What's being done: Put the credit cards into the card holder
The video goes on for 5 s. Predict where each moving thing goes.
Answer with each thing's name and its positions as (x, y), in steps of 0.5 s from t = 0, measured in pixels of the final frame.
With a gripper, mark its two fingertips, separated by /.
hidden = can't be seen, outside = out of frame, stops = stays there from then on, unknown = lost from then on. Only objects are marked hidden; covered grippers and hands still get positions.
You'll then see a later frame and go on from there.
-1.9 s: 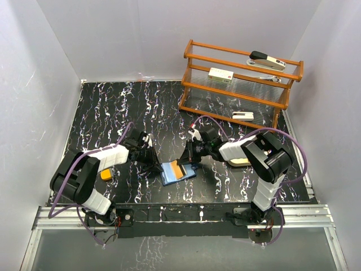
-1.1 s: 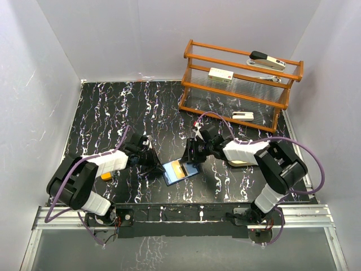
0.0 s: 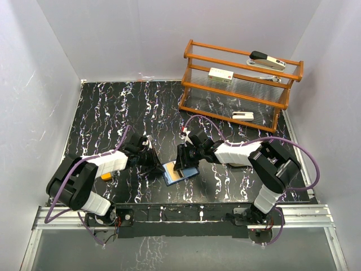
blue card holder: (180, 172) (181, 172) (178, 174) (175, 176) (175, 177) (175, 176) stops
orange card with black stripe: (175, 171) (174, 172) (172, 174) (169, 176) (168, 176) (168, 175) (168, 174) (168, 173) (167, 174) stops
orange card with black stripe: hidden hidden hidden (248, 152) (248, 152) (249, 153) (250, 153) (251, 153) (240, 153) (220, 155) (199, 157)
robot's left gripper: (163, 171)/(164, 170) (165, 169)/(165, 169) (163, 173)/(163, 173) (160, 172)/(161, 172) (159, 172)/(160, 172) (160, 171)/(161, 171) (160, 169)/(161, 169) (160, 169)/(160, 169) (159, 169)/(160, 169) (160, 171)/(161, 171) (153, 164)/(160, 163)
robot's right gripper: (174, 169)/(180, 168) (175, 170)/(181, 169) (189, 156)/(199, 154) (222, 140)/(233, 139) (241, 144)/(253, 142) (247, 149)/(258, 147) (250, 148)/(257, 147) (251, 147)/(256, 147) (251, 145)/(254, 144) (240, 140)/(241, 140) (205, 143)/(206, 143)

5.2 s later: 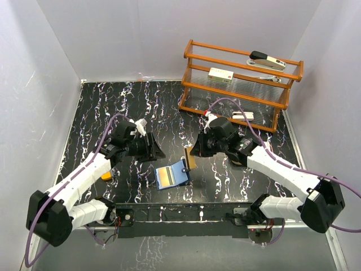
orange card with black stripe: (190, 158) (178, 159) (176, 158) (174, 163) (168, 170) (167, 171) (169, 173) (170, 176) stops
robot's left gripper: (157, 158)/(165, 156) (165, 156)/(171, 152) (171, 153)/(171, 153) (169, 157)/(169, 157) (161, 165)/(162, 165) (162, 165)/(162, 165) (165, 168)/(166, 168) (165, 170)/(166, 170) stops
robot's right gripper: (191, 152)/(192, 152) (179, 153)/(180, 153) (179, 152)/(180, 152) (179, 156)/(183, 157) (181, 163)/(188, 164) (180, 162)/(186, 161) (185, 169)/(189, 168) stops

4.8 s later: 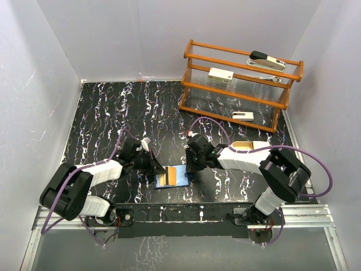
robot's left gripper: (165, 171)/(166, 171) (165, 171)/(166, 171) (164, 170)/(165, 170) (165, 169)/(165, 169) (165, 170)/(166, 170) (166, 172)/(166, 171) (167, 171)/(168, 170) (161, 168)/(167, 165) (163, 170)/(168, 167) (167, 171)/(172, 168) (168, 173)/(174, 169)

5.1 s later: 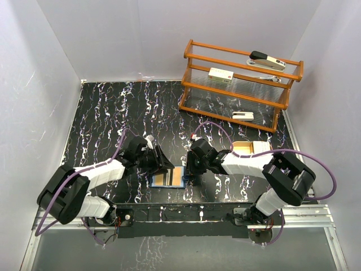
robot's left gripper: (168, 171)/(174, 167) (166, 171)/(172, 168) (168, 173)/(174, 169) (170, 173)/(176, 169) (156, 165)/(163, 160) (150, 172)/(157, 165) (152, 173)/(158, 166) stops
robot's right gripper: (185, 173)/(187, 173) (185, 174)/(189, 174) (183, 174)/(186, 174) (185, 171)/(188, 170) (183, 168)/(187, 167) (169, 172)/(172, 171) (168, 176)/(171, 175) stops

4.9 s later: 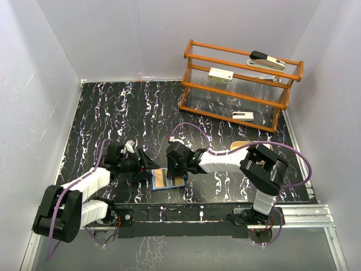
blue card holder: (169, 178) (169, 178) (169, 178) (176, 178) (177, 177) stops
orange card with black stripe: (161, 178) (161, 178) (164, 176) (170, 177) (176, 175) (182, 174) (185, 173) stops
orange card with black stripe: (178, 177) (178, 177) (179, 177) (185, 176) hidden hidden hidden hidden hidden hidden hidden
robot's left gripper: (152, 175)/(159, 167) (155, 172)/(160, 165) (160, 170)/(165, 162) (168, 174)/(175, 167) (175, 169)/(182, 162) (177, 170)/(184, 164) (165, 164)/(175, 161) (155, 173)/(167, 170) (151, 178)/(163, 174) stops
robot's right gripper: (167, 176)/(169, 176) (167, 176)/(169, 176) (169, 176)/(171, 175) (179, 172)/(184, 171) (187, 171)/(193, 170) (199, 155)/(207, 154) (224, 143)/(234, 144) (248, 144)/(260, 145) (251, 147)/(262, 147) (255, 146)/(261, 146) (256, 145)/(259, 145)

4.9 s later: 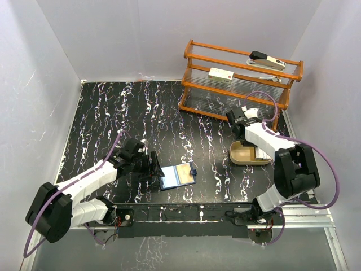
gold credit card: (253, 152) (253, 152) (253, 152) (252, 152) (249, 152) (241, 150) (217, 148) (191, 161) (182, 170) (181, 173) (180, 174)
robot's left gripper: (152, 178)/(163, 175) (151, 179)/(163, 176) (151, 180)/(162, 177) (151, 180)/(162, 177) (151, 180)/(162, 177) (153, 181)/(164, 177) (154, 182)/(164, 178) (155, 182)/(163, 178) (158, 180)/(161, 179) stops
robot's right gripper: (256, 145)/(259, 145) (254, 144)/(257, 145) (252, 148)/(260, 147) (255, 147)/(259, 147) (256, 147)/(257, 147) (249, 143)/(250, 143) (218, 144)/(220, 144) (189, 158)/(190, 158) (183, 165)/(184, 165) (183, 168)/(184, 168) (182, 169)/(183, 169)

